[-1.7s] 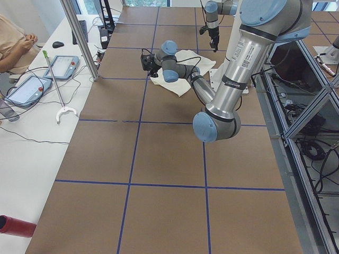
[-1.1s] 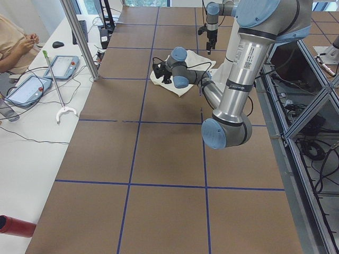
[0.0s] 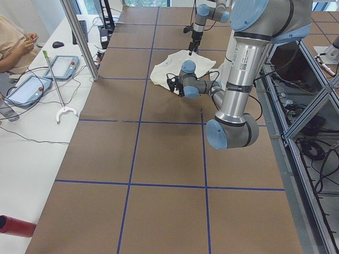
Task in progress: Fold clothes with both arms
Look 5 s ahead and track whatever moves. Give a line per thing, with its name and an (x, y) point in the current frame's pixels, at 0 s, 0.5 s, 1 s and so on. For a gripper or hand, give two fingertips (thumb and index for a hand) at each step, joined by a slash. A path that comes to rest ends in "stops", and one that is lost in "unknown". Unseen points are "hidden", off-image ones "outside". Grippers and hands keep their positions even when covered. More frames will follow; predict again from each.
cream shirt: (182, 71) (182, 71) (182, 71) (175, 73) (165, 77) (162, 77) stops
human hand on the left: (29, 41)/(34, 43) (28, 40)/(33, 42) (27, 38)/(32, 41) (25, 37)/(30, 41) (24, 36)/(28, 40) (23, 35)/(27, 39) (21, 34)/(26, 38) (21, 35)/(25, 38) (20, 34)/(25, 38) (20, 34)/(25, 37) outside
human hand on the right: (27, 36)/(24, 37) (27, 35)/(24, 37) (27, 35)/(24, 36) (24, 34)/(21, 36) (21, 33)/(17, 35) (20, 31)/(17, 33) (19, 30)/(17, 32) (19, 29)/(16, 32) (18, 29)/(16, 31) (18, 29)/(15, 31) (19, 25)/(17, 26)
robot's left gripper: (179, 96)/(177, 90) (180, 96)/(178, 92) (179, 94)/(179, 94) (159, 92)/(159, 91) (132, 83)/(132, 82) (128, 79)/(127, 76) (134, 75)/(133, 72) (136, 75)/(135, 71) stops
robot's right gripper: (190, 56)/(195, 53) (189, 56)/(194, 53) (189, 56)/(194, 53) (188, 56)/(193, 53) (186, 56)/(191, 54) (185, 58)/(190, 56) (183, 63)/(189, 61) (184, 68)/(190, 66) (186, 69)/(192, 66) (188, 69)/(193, 67) (189, 70)/(193, 67)

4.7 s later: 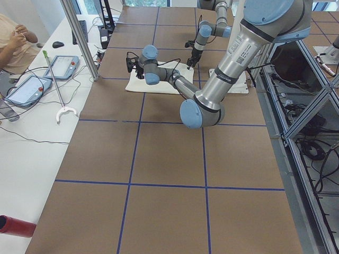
human hand on the left: (20, 33)/(25, 36) outside outside outside outside outside outside outside outside outside (8, 19)/(4, 16)
human hand on the right: (17, 29)/(15, 31) (20, 23)/(19, 22) (23, 17)/(22, 14) (27, 23)/(28, 20) (33, 32)/(34, 33) (38, 42)/(39, 45) (39, 44)/(41, 47) stops

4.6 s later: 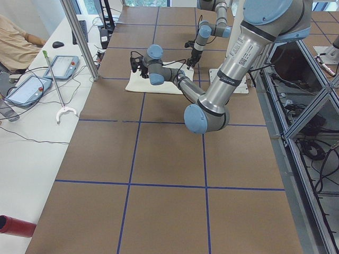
human hand on the left: outside (8, 19)/(4, 16) (18, 30)/(18, 30) (29, 43)/(34, 45) (29, 41)/(33, 43) (26, 38)/(30, 39) (24, 37)/(27, 39) (22, 36)/(26, 37) (21, 35)/(26, 34) (21, 36)/(26, 35) (22, 37)/(26, 38)
human hand on the right: (39, 44)/(41, 47) (39, 44)/(41, 47) (37, 44)/(40, 47) (35, 44)/(38, 47) (31, 40)/(31, 42) (27, 36)/(24, 36) (25, 31)/(22, 33) (23, 29)/(21, 31) (20, 28)/(18, 28) (20, 30)/(18, 30) (21, 32)/(18, 33)
robot's left gripper: (141, 75)/(140, 71) (142, 75)/(141, 71) (143, 75)/(142, 71) (144, 76)/(143, 71) (148, 75)/(147, 71) (172, 82)/(169, 77) (186, 92)/(183, 87) (192, 95)/(189, 91) (194, 94)/(192, 91) (195, 92)/(194, 92) (195, 87)/(195, 87)
robot's right gripper: (188, 70)/(193, 67) (189, 71)/(193, 68) (190, 71)/(194, 69) (192, 70)/(192, 70) (192, 68)/(192, 67) (192, 66)/(192, 66) stops

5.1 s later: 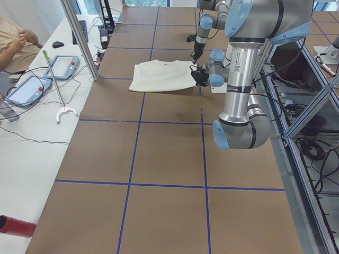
cream shirt: (164, 76) (165, 77) (166, 77) (166, 78) (163, 78) (160, 79) (158, 79) (155, 79) (153, 79) stops
human hand on the left: (22, 38)/(26, 39) (14, 30)/(16, 30) (6, 23)/(6, 21) (2, 19)/(0, 16) (2, 19)/(0, 16) (2, 19)/(0, 16) (2, 20)/(0, 17) (2, 20)/(0, 17) (5, 23)/(5, 21) (10, 27)/(13, 26) (14, 30)/(19, 30)
robot's left gripper: (197, 85)/(196, 85) (206, 79)/(206, 78) (197, 70)/(197, 70) (181, 70)/(181, 70) (165, 74)/(165, 74) (155, 80)/(155, 80) (152, 83)/(152, 83) (147, 86)/(147, 86) (143, 85)/(142, 82) (147, 86)/(147, 85) (151, 87)/(151, 87)
robot's right gripper: (194, 64)/(194, 64) (200, 63)/(200, 63) (190, 56)/(191, 56) (175, 52)/(175, 52) (163, 54)/(163, 54) (155, 59)/(155, 59) (153, 62)/(153, 62) (149, 64)/(150, 64) (147, 67)/(147, 67) stops

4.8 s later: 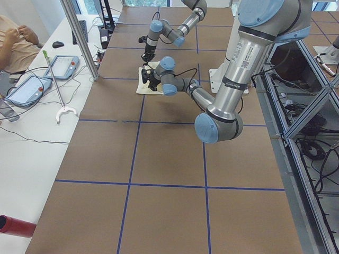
robot's left gripper: (149, 87)/(149, 87) (153, 89)/(153, 88) (157, 88)/(156, 88) (163, 87)/(163, 87) (169, 89)/(169, 89) (172, 89)/(172, 89) (175, 81)/(175, 81) (171, 78)/(171, 78) (167, 82)/(167, 82) (166, 86)/(166, 86) (166, 87)/(166, 87)

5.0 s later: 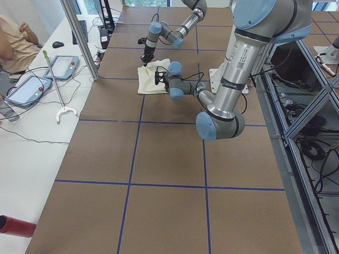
robot's left gripper: (166, 87)/(166, 87) (166, 87)/(166, 87) (163, 88)/(163, 88) (157, 100)/(157, 100) (145, 124)/(146, 121) (129, 146)/(131, 143) (137, 150)/(141, 143) (158, 160)/(163, 143) (158, 160)/(164, 142) (156, 157)/(162, 140) (153, 154)/(161, 137)
robot's right gripper: (145, 67)/(145, 67) (145, 67)/(145, 67) (141, 62)/(147, 61) (143, 45)/(149, 42) (151, 23)/(154, 20) (157, 8)/(159, 4) (164, 4)/outside (170, 11)/(170, 6) (171, 13)/(171, 9) stops

